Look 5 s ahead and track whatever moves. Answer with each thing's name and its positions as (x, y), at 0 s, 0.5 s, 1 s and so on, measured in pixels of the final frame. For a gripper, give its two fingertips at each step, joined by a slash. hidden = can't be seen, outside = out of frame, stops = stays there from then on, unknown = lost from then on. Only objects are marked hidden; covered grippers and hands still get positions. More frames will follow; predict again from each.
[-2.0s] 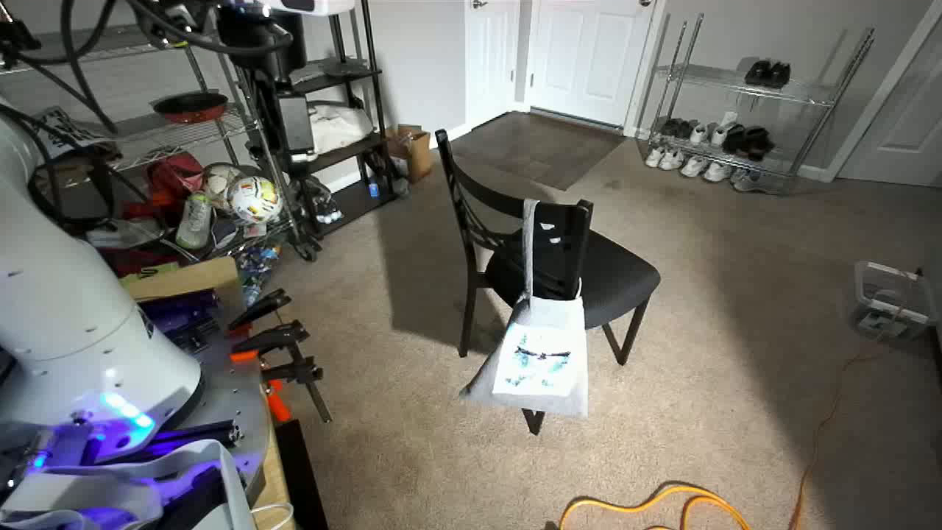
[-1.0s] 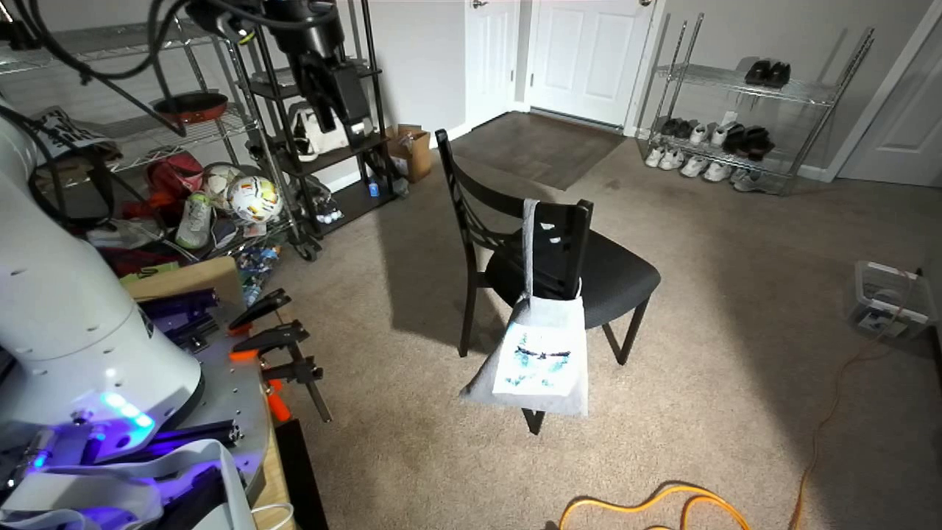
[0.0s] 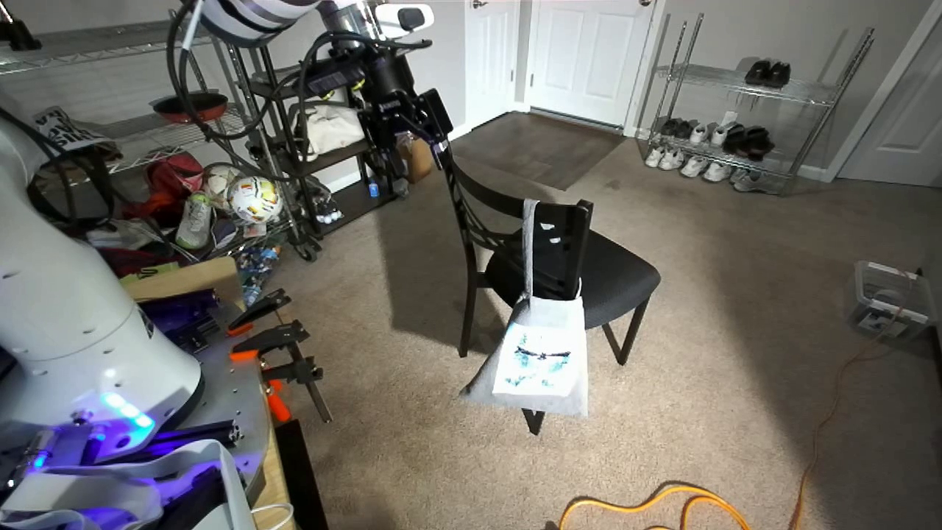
gripper: (443, 168)/(403, 173) (444, 167)/(404, 172) (444, 167)/(404, 172) (444, 167)/(404, 172) (444, 166)/(404, 172) (456, 153)/(415, 163) (487, 150)/(448, 167) (514, 181)/(477, 196) (521, 195)/(484, 208) (521, 194)/(484, 207) (541, 167)/(512, 194)

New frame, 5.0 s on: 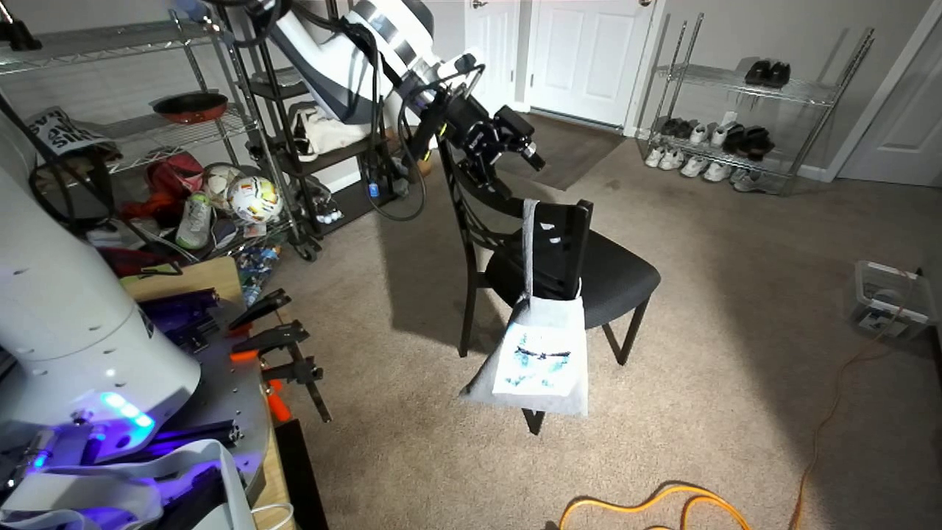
gripper: (541, 167)/(512, 194) (526, 181)/(508, 216) (520, 196)/(508, 230) (521, 193)/(513, 229) (537, 200)/(531, 237) (554, 206)/(547, 244) (538, 196)/(532, 232) (525, 188)/(520, 223) (522, 190)/(517, 225) (516, 197)/(511, 233) (514, 193)/(509, 229)

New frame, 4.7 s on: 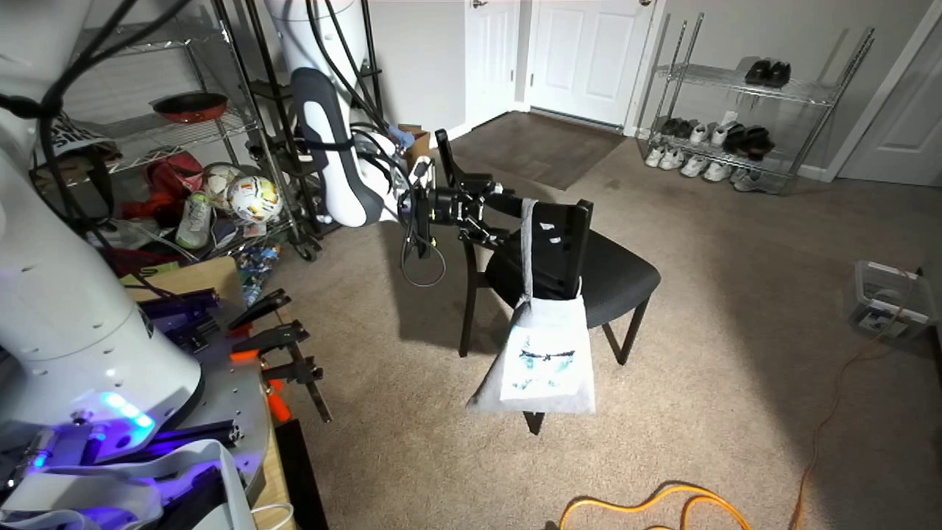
gripper: (515, 195)/(510, 230) (518, 191)/(514, 227) (538, 193)/(533, 230) (543, 199)/(538, 237) (539, 196)/(534, 233) (535, 191)/(531, 227) (540, 192)/(536, 228) (543, 198)/(538, 233) stops

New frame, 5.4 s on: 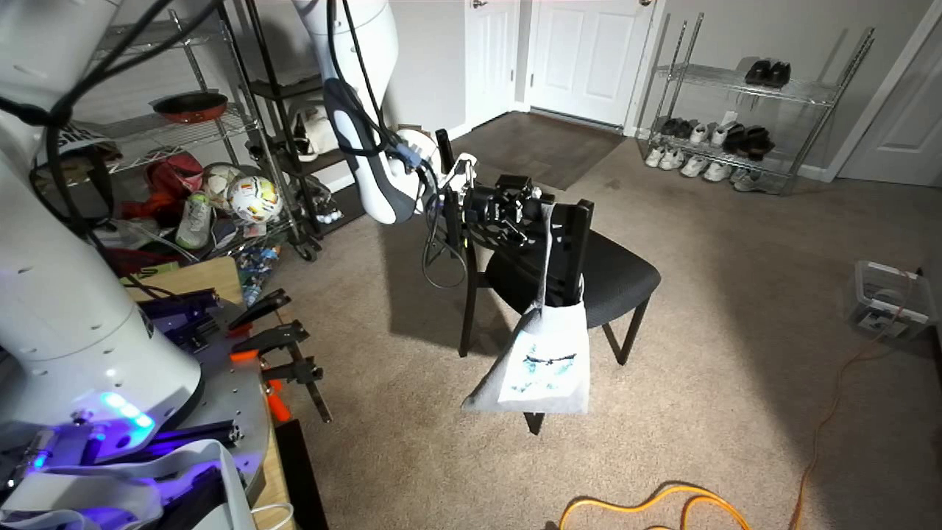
gripper: (554, 200)/(550, 235) (563, 193)/(561, 230) (563, 180)/(562, 218) (548, 187)/(546, 224) (540, 192)/(537, 226) (543, 195)/(539, 229) stops

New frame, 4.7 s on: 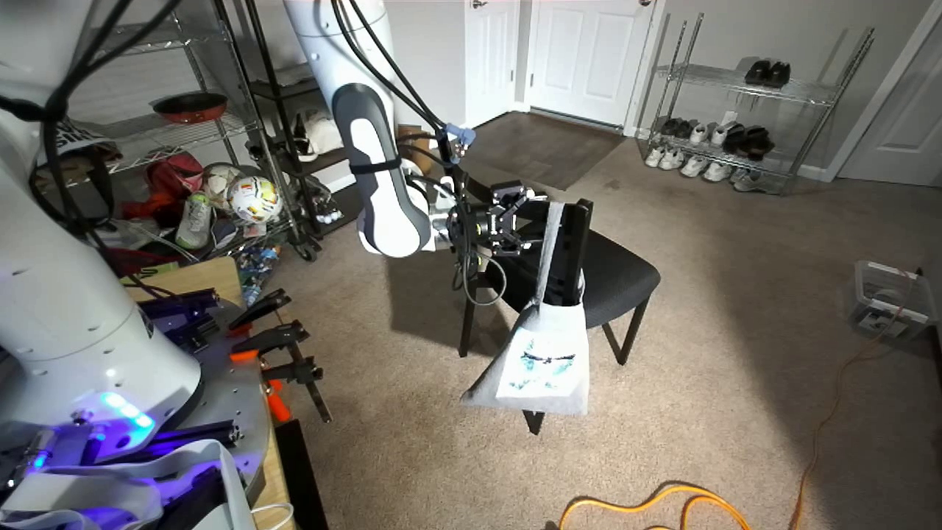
grey tote bag with dragonfly print: (539, 353) (541, 354) (543, 356) (547, 360) (551, 365) (554, 361) (564, 359) (585, 365) (578, 361) (571, 370) (574, 393)
gripper: (545, 196)/(542, 235) (549, 194)/(546, 233) (562, 184)/(561, 226) (573, 186)/(573, 229) (575, 164)/(588, 211) (574, 158)/(591, 205) (601, 146)/(621, 196) (620, 139)/(642, 192) (650, 160)/(654, 216) (649, 162)/(649, 217) (655, 153)/(654, 209)

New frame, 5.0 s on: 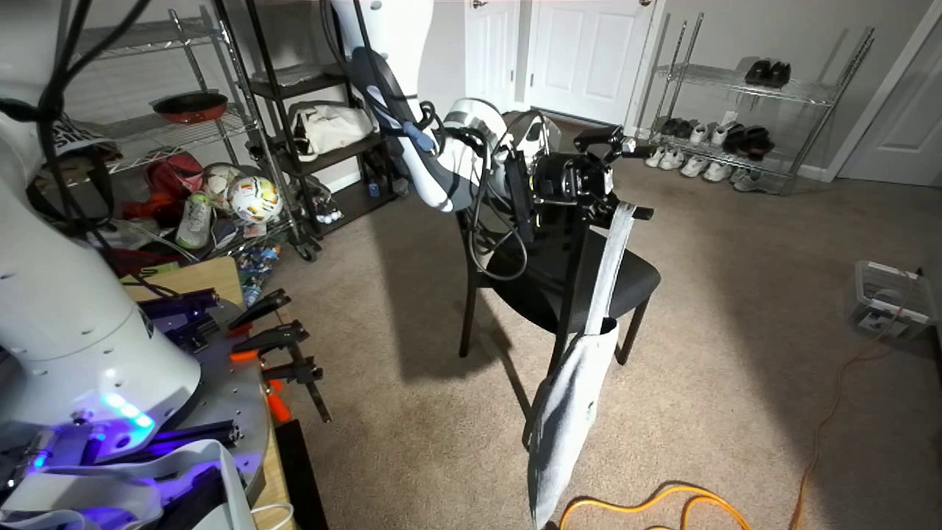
grey tote bag with dragonfly print: (574, 393) (547, 386) (520, 380) (505, 365) (492, 339) (478, 318) (466, 304) (452, 299) (437, 300) (446, 273) (440, 263)
gripper: (655, 153)/(654, 209) (632, 172)/(628, 224) (587, 185)/(580, 234) (540, 147)/(544, 200) (512, 133)/(519, 183) (494, 122)/(502, 171) (469, 112)/(478, 158) (450, 104)/(460, 148) (440, 95)/(451, 139) (437, 81)/(448, 124) (436, 68)/(447, 110)

